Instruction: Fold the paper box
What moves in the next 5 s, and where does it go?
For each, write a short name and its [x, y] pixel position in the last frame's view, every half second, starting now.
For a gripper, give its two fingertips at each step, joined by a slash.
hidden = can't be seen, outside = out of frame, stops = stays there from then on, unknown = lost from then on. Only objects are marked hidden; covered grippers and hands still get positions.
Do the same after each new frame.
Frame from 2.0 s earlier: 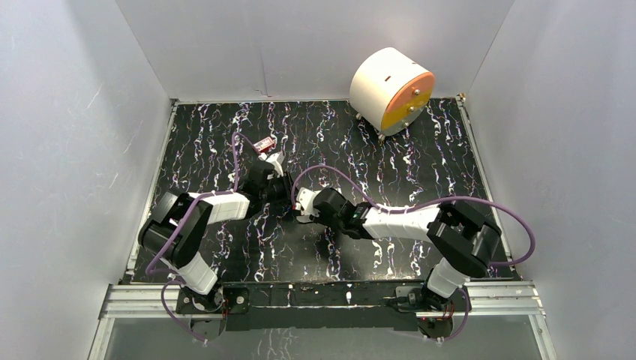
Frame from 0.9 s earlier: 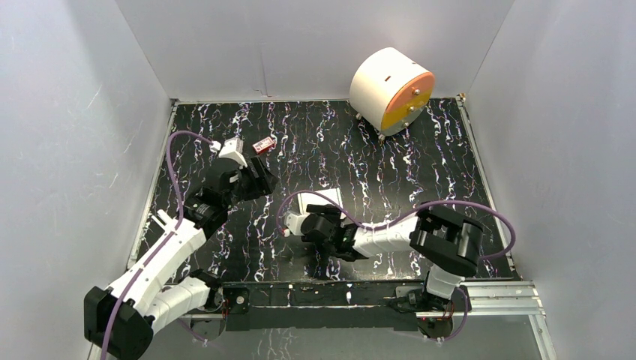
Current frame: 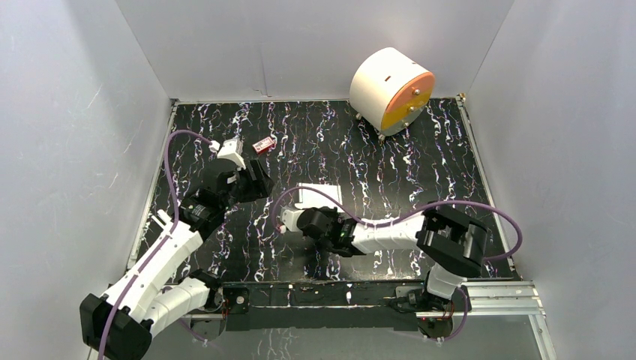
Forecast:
white paper box: [320, 197] hidden hidden [319, 211] stops
robot's left gripper: [254, 185]/[273, 181] [244, 181]/[265, 180] [251, 192]/[271, 193] [270, 200]/[286, 199] [279, 192]/[292, 197] [286, 190]/[297, 200] [293, 193]/[298, 202] [298, 194]/[301, 200] [301, 197]/[301, 199] stops
robot's right gripper: [324, 209]/[324, 208] [315, 204]/[315, 204] [324, 205]/[324, 205] [322, 202]/[322, 202] [322, 201]/[322, 201] [322, 201]/[322, 201] [322, 201]/[322, 201] [322, 203]/[322, 203] [322, 204]/[323, 201] [338, 194]/[347, 182] [345, 201]/[354, 191]

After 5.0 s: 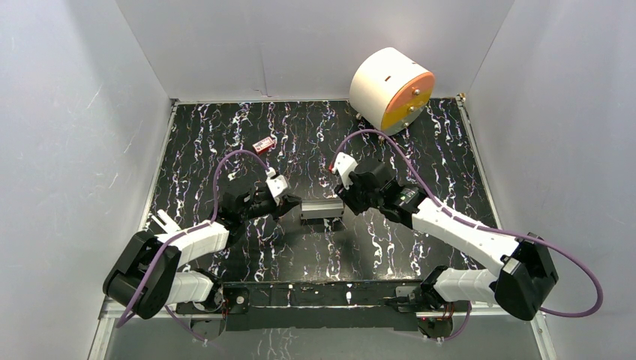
robot's right gripper: [345, 201]/[353, 192] [345, 200]/[350, 194] [345, 199]/[346, 198] [347, 199]/[347, 199] [344, 200]/[344, 200] [342, 199]/[342, 199] stops

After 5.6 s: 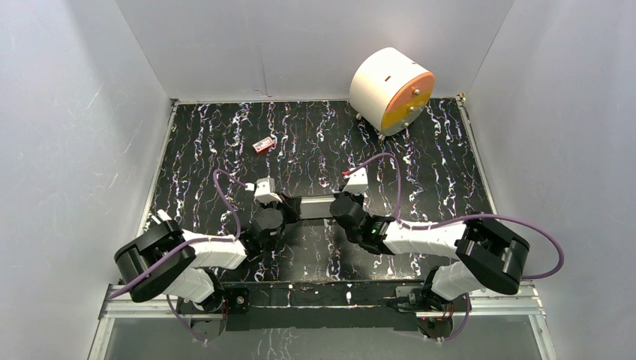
robot's right gripper: [339, 196]/[339, 196] [340, 199]/[340, 199] [340, 201]/[340, 201] [338, 201]/[338, 201] [337, 200]/[337, 200] [333, 202]/[333, 202] [331, 202]/[331, 202] [330, 202]/[330, 202] [327, 197]/[342, 196] [332, 190]/[342, 191] [327, 190]/[334, 192]

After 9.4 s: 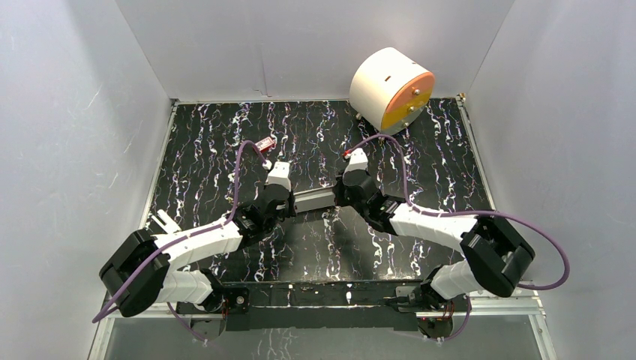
white paper box: [315, 199] [318, 197] [322, 198] [325, 198] stops
robot's right gripper: [334, 188]/[334, 188] [336, 183]/[336, 183] [344, 185]/[344, 185] [349, 186]/[349, 186] [349, 186]/[349, 186] [350, 191]/[350, 191] [351, 189]/[351, 189] [349, 191]/[362, 191] [346, 183]/[359, 187] [347, 184]/[354, 187] [344, 191]/[351, 194]

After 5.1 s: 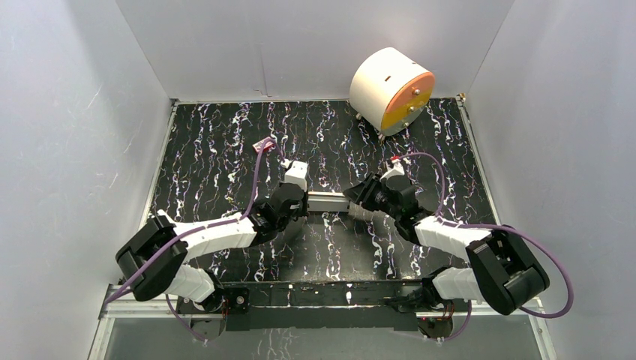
robot's left gripper: [306, 196]/[307, 197] [306, 197]/[308, 198] [296, 211]/[307, 213] [290, 198]/[304, 194] [300, 209]/[308, 202] [304, 210]/[308, 206] [304, 208]/[307, 206] [301, 203]/[304, 201] [299, 203]/[301, 201] [298, 205]/[300, 204] [289, 206]/[296, 203]

